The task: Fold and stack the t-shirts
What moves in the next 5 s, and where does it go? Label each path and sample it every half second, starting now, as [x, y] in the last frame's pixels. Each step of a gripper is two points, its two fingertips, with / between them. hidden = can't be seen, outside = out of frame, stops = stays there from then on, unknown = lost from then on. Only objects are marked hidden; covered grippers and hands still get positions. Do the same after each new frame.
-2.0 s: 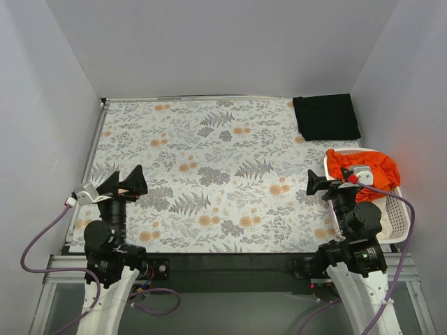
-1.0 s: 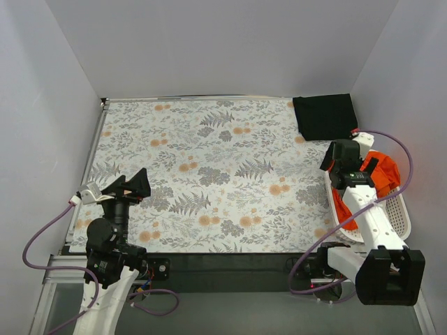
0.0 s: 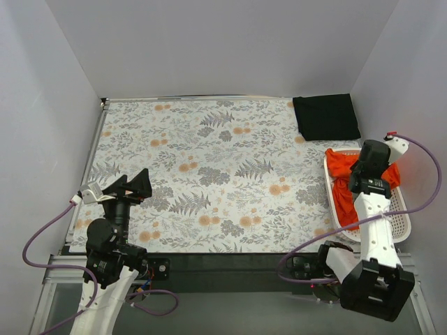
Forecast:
orange t-shirt: [360, 181] [276, 129] [236, 151] [206, 192] [206, 192] [206, 192] [214, 190] [219, 188] [221, 188] stops
robot's left gripper: [138, 175]/[140, 164] [138, 175]/[141, 164] [145, 175]/[149, 164] [160, 176]/[167, 165] [167, 184]/[176, 170] [167, 184]/[176, 170] [167, 185]/[176, 171] [165, 185]/[174, 170] [161, 187]/[170, 171] [160, 188]/[167, 172] [158, 188]/[166, 172]
robot's right gripper: [367, 165]/[367, 165] [276, 94]/[276, 94] [213, 106]/[214, 105] [246, 177]/[259, 171] [241, 196]/[251, 188] [251, 190]/[252, 189] [286, 165]/[290, 165] [234, 182]/[243, 176] [222, 215]/[224, 211] [270, 199]/[271, 198] [245, 201]/[252, 195]

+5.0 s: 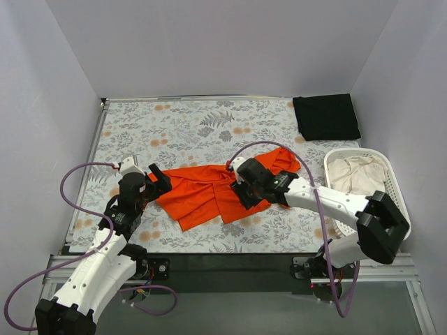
orange t-shirt: [223, 188] [223, 188] [223, 188] [223, 187] [222, 186] [222, 186] [222, 186] [222, 186] [221, 187] [217, 176] [212, 126]
robot's left gripper: [158, 188]/[166, 172] [158, 188]/[165, 172] [158, 188]/[165, 172] [160, 187]/[166, 170] [157, 179]/[161, 164] [155, 173]/[158, 161] [152, 177]/[155, 166] [152, 175]/[155, 165] [152, 170]/[152, 170] [147, 152]/[147, 152] [117, 82]/[117, 82]
robot's right gripper: [242, 202]/[248, 196] [220, 220]/[225, 214] [226, 215]/[226, 215] [253, 176]/[253, 176] [278, 173]/[278, 173] [276, 175]/[276, 175] [277, 174]/[277, 174] [281, 171]/[281, 171] [287, 161]/[287, 161] [290, 145]/[290, 145] [304, 92]/[304, 92]

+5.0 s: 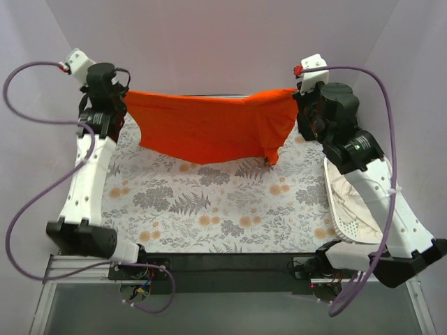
orange t-shirt: [212, 126] [213, 137] [205, 168] [211, 181] [215, 179] [215, 179] [215, 181] [214, 184] stops
robot's left gripper: [113, 80]/[113, 80] [51, 84]/[51, 84] [110, 66]/[110, 66] [149, 124]/[149, 124] [152, 123]/[152, 123] [150, 122]/[150, 122] [149, 124]/[149, 124] [148, 130]/[148, 130] [147, 133]/[147, 133] [144, 144]/[146, 140] [145, 134]/[151, 121]
robot's right gripper: [305, 91]/[305, 91] [338, 92]/[338, 92] [317, 70]/[317, 70] [284, 115]/[284, 115] [286, 117]/[286, 117] [286, 115]/[286, 115] [284, 135]/[284, 135] [280, 145]/[280, 145] [276, 152]/[276, 152] [263, 174]/[268, 168] [284, 143]/[294, 144]

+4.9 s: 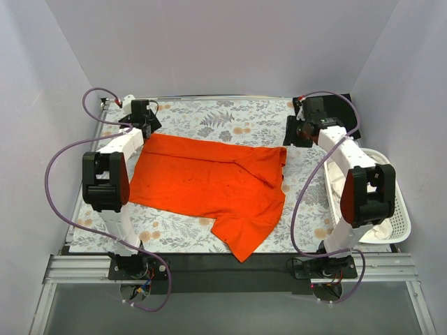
robot's left gripper: [145, 134]/[151, 121] [154, 143]/[160, 130] [155, 142]/[160, 130] [155, 142]/[159, 130] [154, 142]/[157, 130] [152, 141]/[155, 129] [153, 140]/[156, 126] [143, 140]/[147, 120] [148, 174]/[154, 154] [152, 180]/[161, 162] [153, 181]/[162, 163]
robot's right gripper: [284, 143]/[294, 144] [277, 140]/[285, 145] [279, 145]/[286, 151] [278, 144]/[284, 149] [289, 149]/[289, 149] [291, 148]/[291, 148] [288, 136]/[292, 137] [277, 120]/[286, 120] [250, 147]/[257, 145] [247, 152]/[254, 150] [245, 153]/[251, 151]

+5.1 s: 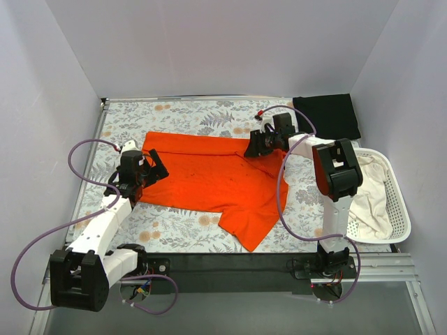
robot's right gripper: [245, 154]/[251, 153] [240, 161]/[245, 159] [239, 168]/[244, 166] [273, 135]/[279, 136] [280, 147]/[285, 149] [279, 144]/[285, 144] [273, 169]/[278, 169] [273, 174]/[278, 174] [275, 174]/[276, 174] stops

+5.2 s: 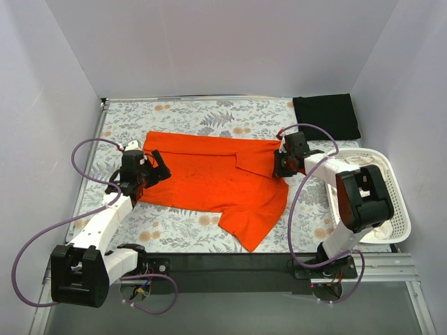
robot's left gripper: [157, 182]/[167, 164] [157, 182]/[167, 164] [158, 182]/[167, 164] [158, 182]/[167, 164] [158, 182]/[167, 164] [158, 182]/[167, 164] [158, 182]/[167, 164] [158, 182]/[167, 164] [158, 182]/[167, 164] [158, 182]/[167, 164] [161, 163]/[168, 144]
robot's right gripper: [273, 175]/[276, 174] [275, 175]/[276, 175] [274, 174]/[274, 174] [274, 173]/[274, 173] [272, 176]/[273, 176] [253, 169]/[257, 167] [238, 169]/[241, 167] [236, 165]/[239, 163] [236, 165]/[236, 165] [233, 165]/[236, 163] [260, 157]/[267, 156]

